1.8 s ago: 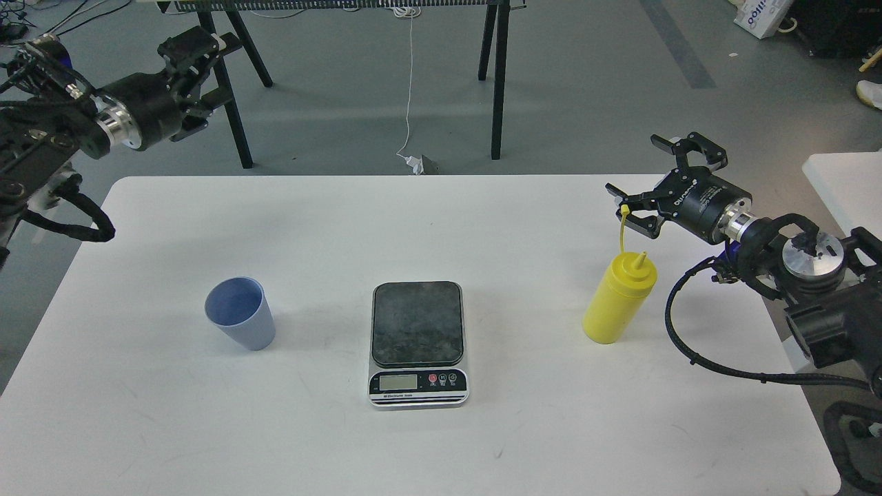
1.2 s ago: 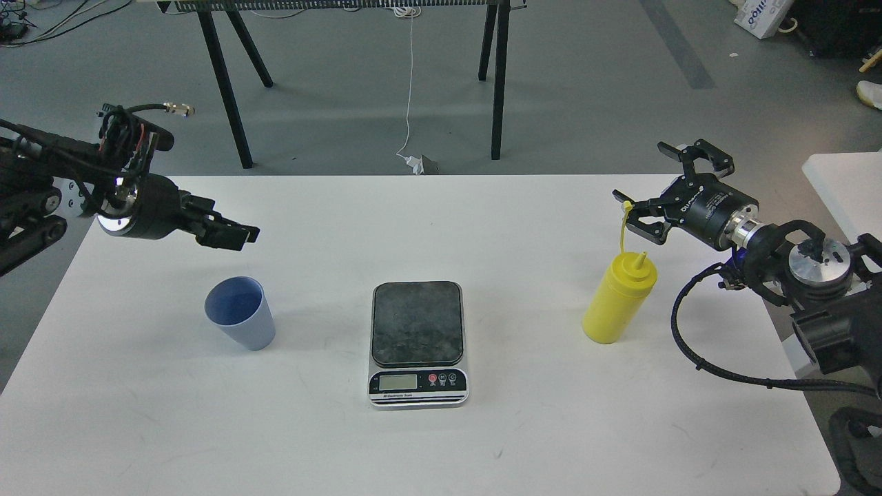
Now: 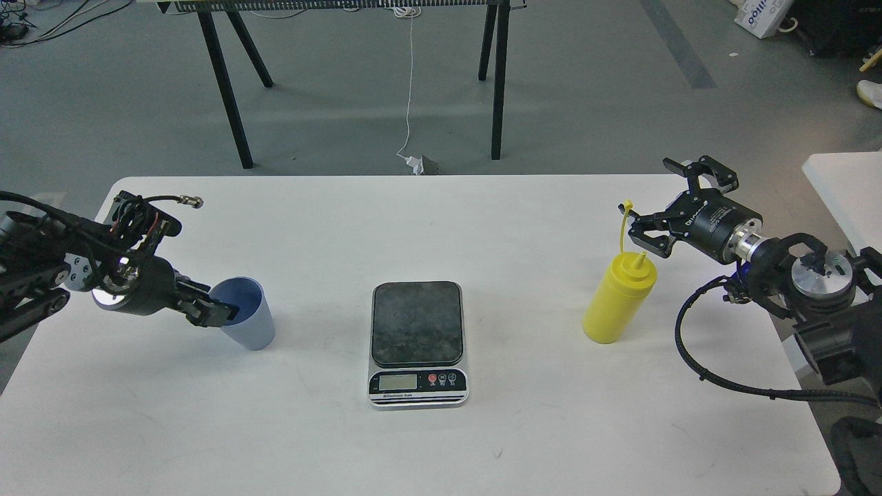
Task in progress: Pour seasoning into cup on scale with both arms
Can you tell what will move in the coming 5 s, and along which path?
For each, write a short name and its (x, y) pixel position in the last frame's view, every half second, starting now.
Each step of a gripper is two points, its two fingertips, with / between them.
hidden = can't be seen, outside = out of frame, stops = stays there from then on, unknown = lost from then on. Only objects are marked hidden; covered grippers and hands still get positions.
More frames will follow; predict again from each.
blue plastic cup: (241, 313) (260, 303) (346, 242) (408, 283) (398, 310) (421, 311) (421, 308) (415, 303) stops
yellow squeeze bottle: (619, 296) (619, 296) (619, 296) (619, 296) (619, 296) (619, 296) (619, 296) (619, 296) (619, 296) (613, 295) (576, 198)
robot's left gripper: (228, 311)/(219, 304) (226, 303)/(226, 303) (337, 224)/(337, 224) (391, 277)/(391, 277) (391, 302)/(377, 288) (416, 279)/(383, 255) (351, 120)/(323, 143) (317, 110)/(292, 140) (316, 127)/(292, 155) stops
robot's right gripper: (662, 165)/(622, 206) (663, 170)/(622, 211) (663, 171)/(623, 211) (672, 167)/(631, 208) (672, 170)/(631, 210) (663, 166)/(623, 206) (751, 178)/(698, 213) (700, 300)/(656, 329) (652, 304)/(611, 330) (590, 302)/(585, 306) (593, 157)/(592, 158)

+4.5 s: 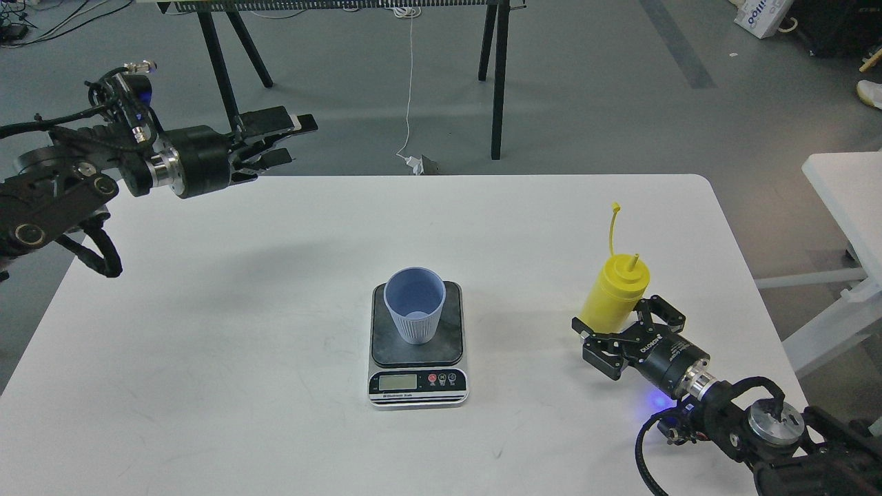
yellow squeeze bottle: (613, 295) (574, 195) (472, 107) (409, 135) (412, 166) (435, 159) (498, 92) (562, 36) (631, 211) (633, 282) (637, 300)
robot's left gripper: (316, 127)/(291, 156) (310, 123)/(290, 156) (206, 106)/(223, 158) (158, 122)/(179, 173) (164, 125)/(185, 176) (166, 130)/(186, 181) (163, 136)/(182, 186) stops
robot's right gripper: (589, 303)/(585, 306) (592, 151)/(592, 152) (460, 92)/(461, 93) (389, 127)/(391, 127) (399, 161)/(400, 161) (404, 169)/(405, 169) (446, 99)/(447, 100) (572, 46)/(571, 48) (615, 214)/(614, 215) (623, 281)/(613, 288) (643, 291)/(601, 321)

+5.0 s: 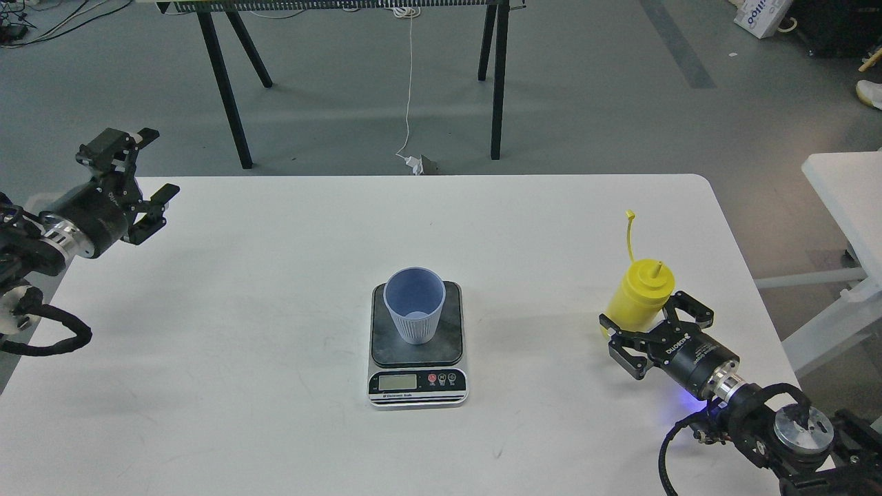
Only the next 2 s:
yellow squeeze bottle: (637, 300) (639, 304) (641, 305) (660, 314) (641, 306)
robot's right gripper: (643, 291)/(601, 320) (660, 315)/(618, 346) (698, 250)/(652, 289) (700, 162)/(653, 203) (699, 141)/(650, 183)

